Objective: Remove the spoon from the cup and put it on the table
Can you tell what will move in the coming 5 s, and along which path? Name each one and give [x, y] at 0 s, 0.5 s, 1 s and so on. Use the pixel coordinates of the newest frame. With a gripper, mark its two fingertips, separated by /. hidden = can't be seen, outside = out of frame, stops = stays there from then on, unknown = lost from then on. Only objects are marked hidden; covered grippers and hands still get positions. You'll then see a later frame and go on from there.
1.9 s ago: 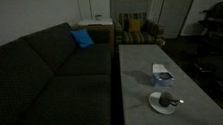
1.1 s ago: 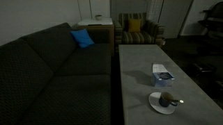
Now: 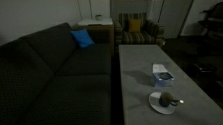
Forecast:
metal spoon: [172, 100] [172, 100] [172, 100] [172, 100] [172, 100] [172, 100] [172, 100] [172, 100] [172, 100] [169, 99] [168, 98]
dark blue cup: [167, 100] [167, 100] [167, 100] [167, 100] [167, 100] [167, 100] [167, 100] [167, 100] [167, 100] [163, 99] [161, 98]
gripper: outside outside outside outside/[216, 48] outside/[208, 49] [200, 76]/[180, 75] [188, 90]/[170, 89] [184, 100]/[167, 99] [182, 106]/[168, 105] [175, 104]/[170, 103] [174, 102]/[170, 102]

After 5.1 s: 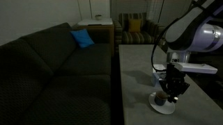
metal spoon: [168, 98] [169, 97] [174, 91] [186, 85] [192, 82] [191, 91] [189, 101] [187, 106] [185, 106] stops
gripper: [174, 102]/[170, 101] [175, 101]/[172, 100] [181, 94]/[177, 93] [194, 85]/[190, 85] [200, 85]/[196, 85] [196, 93]/[192, 93] [194, 108]/[190, 108] [191, 113]/[187, 112] [189, 115]/[185, 114] [189, 115]/[185, 114] [191, 116]/[181, 113]

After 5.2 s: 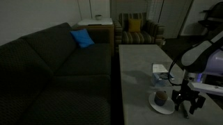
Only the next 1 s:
gripper: [191, 113]/[178, 110] [195, 98]/[178, 96] [213, 89]/[192, 87]

